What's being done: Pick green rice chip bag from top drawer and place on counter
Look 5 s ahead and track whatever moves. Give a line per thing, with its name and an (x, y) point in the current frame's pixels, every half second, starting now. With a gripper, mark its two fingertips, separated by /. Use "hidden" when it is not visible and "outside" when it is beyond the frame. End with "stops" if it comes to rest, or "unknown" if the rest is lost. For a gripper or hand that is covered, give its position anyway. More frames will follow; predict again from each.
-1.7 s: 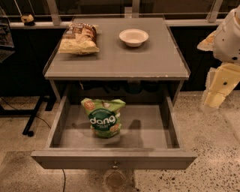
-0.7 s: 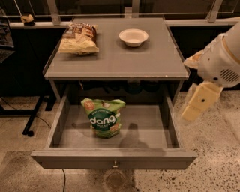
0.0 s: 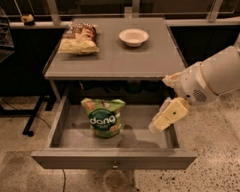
robot gripper: (152, 129)/(163, 80) (146, 128)/(159, 82) (140, 127)/(156, 84) (135, 127)/(152, 86) (131, 126)/(147, 90) (126, 124)/(141, 90) (121, 124)/(135, 92) (116, 125)/(129, 94) (111, 124)/(123, 94) (109, 124)/(121, 96) (109, 124)/(118, 100)

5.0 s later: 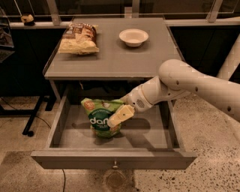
green rice chip bag: (104, 117) (104, 117) (104, 117) (106, 117) (108, 112) (111, 102) (113, 86) (112, 72) (112, 67) (113, 63) (116, 57)
robot gripper: (109, 124)/(118, 100) (111, 119)/(116, 104) (112, 115)/(114, 109) (112, 114)/(114, 110) (114, 109)/(116, 106) (116, 100)/(118, 96) (117, 84)/(119, 80) (116, 68)/(118, 65) (116, 64)/(117, 60) (116, 60)/(118, 57) (119, 54)/(121, 50)

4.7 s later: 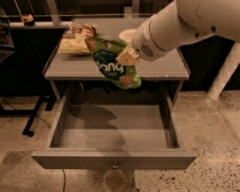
green rice chip bag: (114, 62) (118, 55) (122, 47) (126, 43) (128, 44) (131, 44) (132, 44) stops
robot gripper: (116, 59)/(118, 56) (120, 52)/(122, 48) (125, 44)/(127, 40) (128, 39)/(130, 36) (131, 41)/(133, 37) (133, 43)/(135, 39) (135, 44)/(137, 40) (137, 42)/(139, 38) (137, 43)/(140, 36) (135, 46)/(140, 33) (133, 48)/(141, 30)

